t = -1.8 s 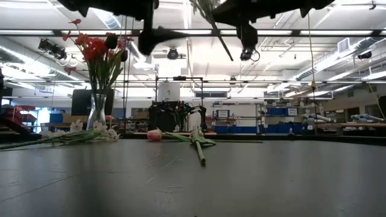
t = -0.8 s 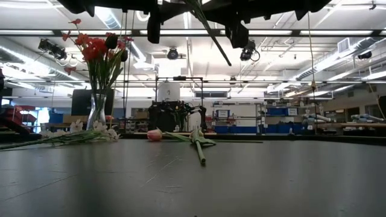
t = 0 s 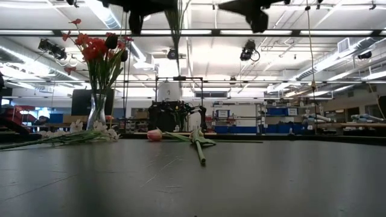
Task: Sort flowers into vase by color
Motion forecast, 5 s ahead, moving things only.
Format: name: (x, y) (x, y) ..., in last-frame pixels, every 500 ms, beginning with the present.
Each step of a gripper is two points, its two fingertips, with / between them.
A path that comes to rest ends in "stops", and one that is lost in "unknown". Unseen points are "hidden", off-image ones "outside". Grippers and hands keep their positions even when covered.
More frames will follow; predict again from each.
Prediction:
white blossom sprig: (174, 13) (147, 12) (129, 16) (125, 19) (83, 21) hidden hidden hidden hidden hidden hidden
robot's left gripper: (177, 7)/(177, 6) (151, 8)/(151, 7) outside outside outside outside outside outside outside outside outside
robot's right gripper: outside/(219, 7) outside outside outside outside outside outside outside outside outside outside

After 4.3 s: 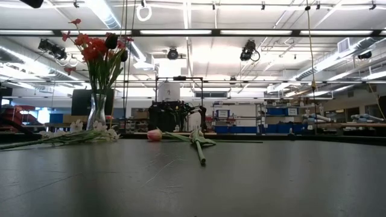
white blossom sprig: hidden hidden hidden hidden hidden hidden hidden (17, 16) (15, 23) stops

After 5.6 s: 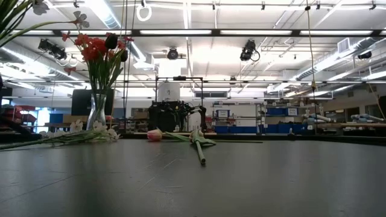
pink tulip: (194, 138) (194, 138) (194, 138) (194, 138) (194, 138) (194, 138) (203, 138) (197, 78) (190, 35) (185, 5) (186, 4)
robot's left gripper: outside (177, 1)/outside (168, 11)/outside (162, 21)/(169, 3) (152, 35)/(160, 19) (149, 38)/(157, 24) (147, 41)/(154, 27) (145, 38)/(153, 23) (160, 4)/outside outside outside
robot's right gripper: outside outside (228, 42)/(229, 48) (206, 88)/(209, 90) (199, 122)/(202, 123) (206, 141)/(209, 141) (210, 143)/(210, 143) (200, 85)/(200, 85) (183, 3)/(183, 3) outside outside

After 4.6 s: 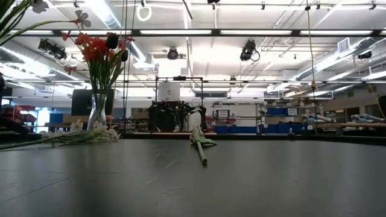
pink tulip: (186, 4) (186, 4) (191, 2) (164, 9) (142, 15) (137, 17) hidden hidden hidden hidden hidden

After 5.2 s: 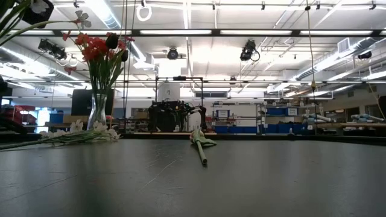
robot's left gripper: outside outside outside outside (20, 4)/outside outside outside (136, 12)/outside (107, 26)/(117, 14) (97, 20)/(104, 6) (91, 10)/outside
robot's right gripper: outside outside outside outside outside outside outside outside outside (174, 60)/(178, 65) (187, 110)/(193, 112)

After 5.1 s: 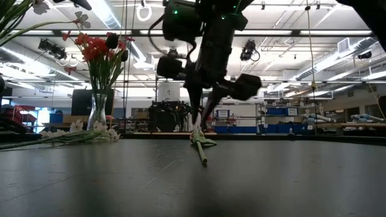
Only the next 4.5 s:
white tulip: (200, 143) (200, 143) (201, 144) (199, 130) (171, 49) (156, 9) (155, 8) (154, 6) (144, 4) (139, 10)
robot's left gripper: (91, 11)/outside (86, 13)/(85, 3) (86, 13)/(83, 4) (88, 12)/(86, 3) (102, 5)/outside outside outside outside outside outside
robot's right gripper: (195, 121)/(202, 123) (187, 133)/(209, 138) (194, 143)/(213, 146) (194, 144)/(195, 144) (169, 49)/(170, 50) outside outside outside outside outside

